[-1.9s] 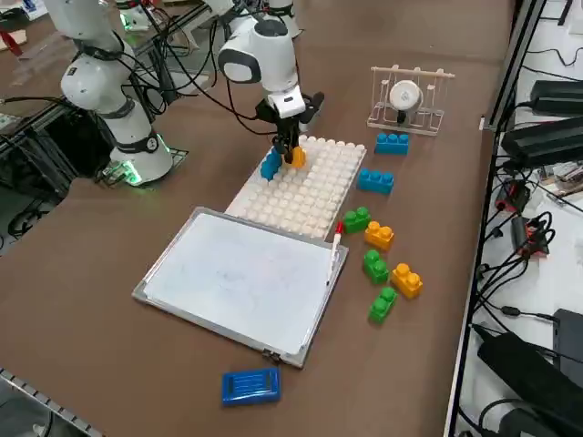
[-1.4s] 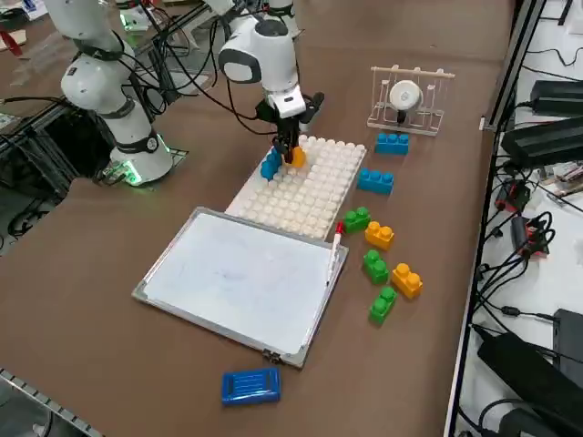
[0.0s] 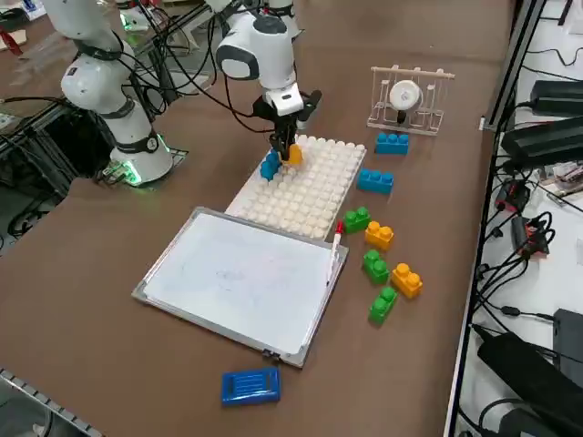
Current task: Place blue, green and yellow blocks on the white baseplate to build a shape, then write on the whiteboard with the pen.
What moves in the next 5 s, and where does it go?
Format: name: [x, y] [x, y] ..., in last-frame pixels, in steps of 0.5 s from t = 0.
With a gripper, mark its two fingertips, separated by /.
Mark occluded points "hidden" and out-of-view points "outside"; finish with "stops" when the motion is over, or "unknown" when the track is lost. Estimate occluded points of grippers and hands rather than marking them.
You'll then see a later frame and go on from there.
gripper: [286, 159]/[291, 150] [286, 161]/[291, 153] [286, 163]/[292, 155] [287, 166]/[292, 157] [287, 166]/[293, 158] [287, 166]/[293, 158] [287, 166]/[293, 158] [284, 170]/[292, 158] [280, 174]/[292, 156] [281, 169]/[293, 150] [293, 151]/[304, 131]

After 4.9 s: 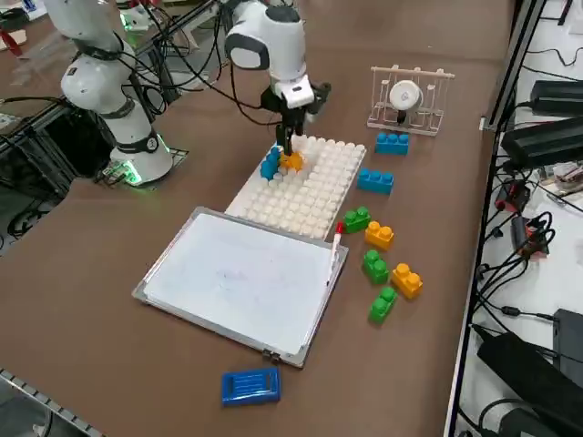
gripper: [288, 155]/[300, 135] [306, 150]/[318, 129] [337, 167]/[349, 146] [355, 183]/[366, 161] [355, 187]/[365, 166] [361, 187]/[370, 166] [368, 187]/[378, 167] [369, 189]/[377, 170] stops

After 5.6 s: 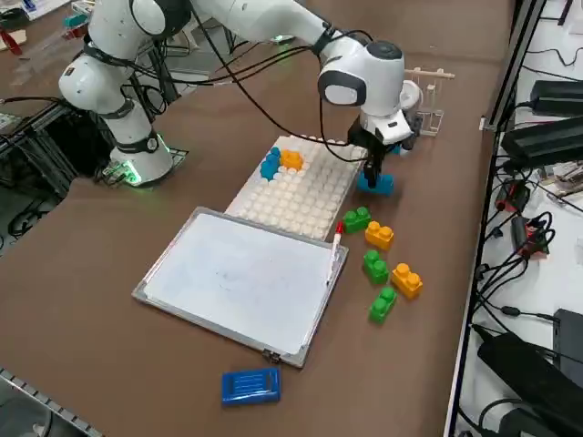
long blue block: [375, 182] [361, 170] [348, 157] [331, 157] [316, 161] [306, 158] [304, 162] [302, 165] stops
gripper: [372, 185]/[376, 177] [377, 178]/[380, 169] [354, 159]/[356, 149] [332, 158]/[328, 150] [322, 163]/[313, 157] [313, 159]/[303, 154] [308, 163]/[298, 158] [307, 165]/[297, 162] stops

